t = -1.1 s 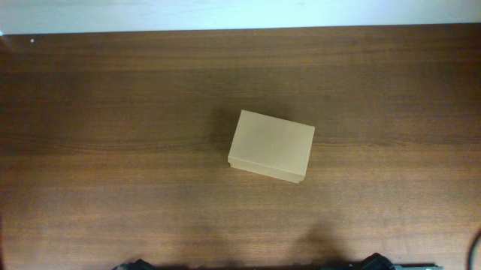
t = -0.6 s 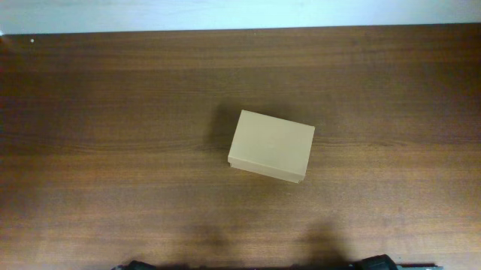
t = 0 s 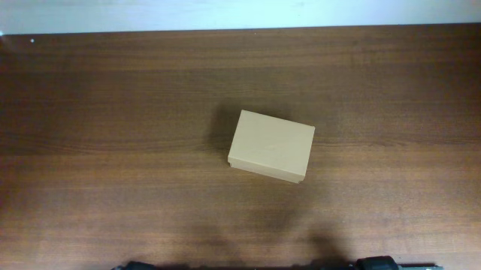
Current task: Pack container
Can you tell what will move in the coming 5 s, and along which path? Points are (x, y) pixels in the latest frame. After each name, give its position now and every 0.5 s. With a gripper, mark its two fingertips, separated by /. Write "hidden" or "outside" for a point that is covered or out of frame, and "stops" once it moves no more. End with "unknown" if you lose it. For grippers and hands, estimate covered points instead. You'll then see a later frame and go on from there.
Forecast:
robot's right gripper: outside outside outside outside outside (383, 153)/(435, 152) (353, 157)/(396, 154) (346, 162)/(386, 160) stops

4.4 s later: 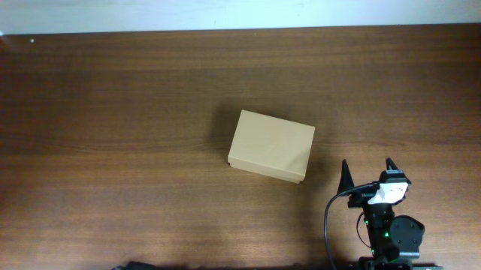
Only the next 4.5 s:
robot's left gripper: outside outside (57, 215)/(121, 216) (113, 169)/(159, 171) (127, 169)/(167, 168) stops

